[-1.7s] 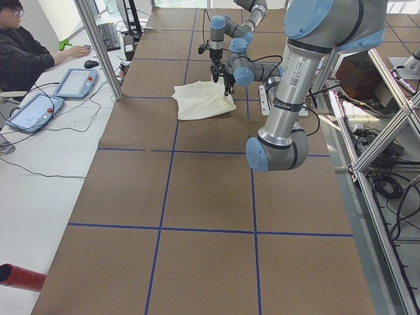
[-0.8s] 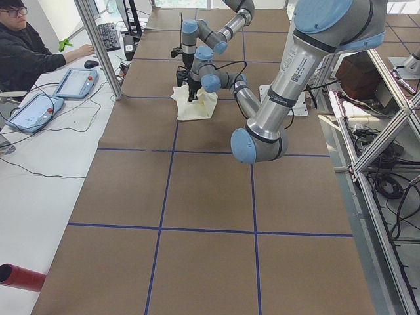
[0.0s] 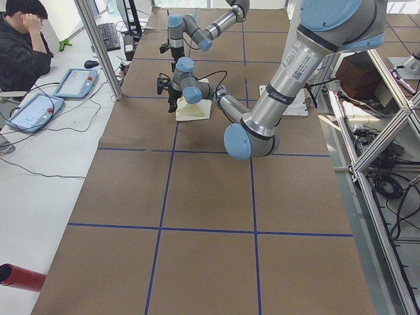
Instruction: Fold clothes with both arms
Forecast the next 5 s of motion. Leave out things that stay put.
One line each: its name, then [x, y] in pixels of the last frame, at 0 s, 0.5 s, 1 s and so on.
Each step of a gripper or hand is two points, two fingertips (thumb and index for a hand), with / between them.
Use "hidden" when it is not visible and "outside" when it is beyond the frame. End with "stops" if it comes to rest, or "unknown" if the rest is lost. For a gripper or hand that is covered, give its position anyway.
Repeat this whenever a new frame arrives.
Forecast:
person's right hand: [25, 21]/[24, 14] [32, 23]/[28, 13] [33, 24]/[30, 13] [31, 24]/[30, 14] [32, 30]/[33, 23] [39, 45]/[41, 42] [45, 60]/[50, 61] stops
robot's left gripper: [171, 111]/[170, 104] [174, 114]/[174, 100] [177, 115]/[177, 101] [179, 115]/[179, 101] [180, 117]/[180, 102] [181, 116]/[181, 101] [197, 107]/[197, 92] [192, 110]/[193, 95] [191, 109]/[192, 94] [195, 107]/[196, 93] [204, 107]/[205, 93]
robot's right gripper: [179, 79]/[183, 74] [186, 73]/[191, 68] [204, 84]/[207, 76] [195, 92]/[197, 82] [180, 91]/[181, 82] [168, 87]/[170, 78] [162, 74]/[164, 67] [163, 62]/[166, 55] [163, 59]/[166, 52] stops

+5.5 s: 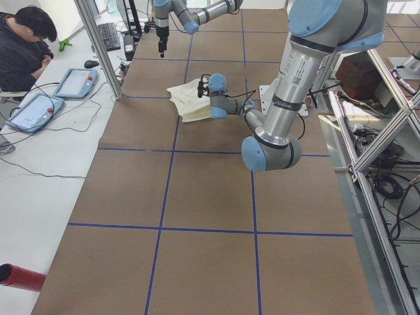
robot's left gripper: [216, 105]/[217, 91] [225, 106]/[226, 92] [233, 110]/[235, 95] [218, 117]/[220, 101] [191, 131]/[198, 116] [163, 159]/[174, 145] [162, 204]/[177, 188] [168, 234]/[182, 215] [170, 234]/[181, 214] [171, 229]/[181, 208] [171, 226]/[181, 206]
robot's right gripper: [163, 58]/[166, 51] [163, 57]/[165, 50] [164, 54]/[166, 47] [172, 47]/[173, 41] [179, 34]/[180, 28] [190, 20]/[190, 15] [205, 13]/[205, 9] [210, 13]/[210, 8] [212, 12]/[212, 8] [214, 6]/[214, 2] outside

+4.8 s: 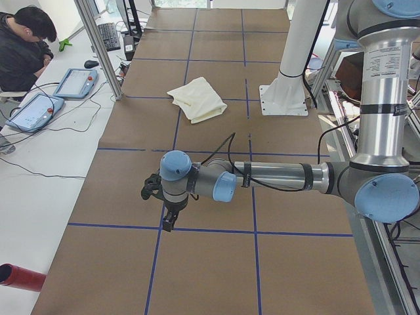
robot's left gripper: [171, 227]/[181, 206] [171, 226]/[182, 205] [171, 222]/[180, 201] stops

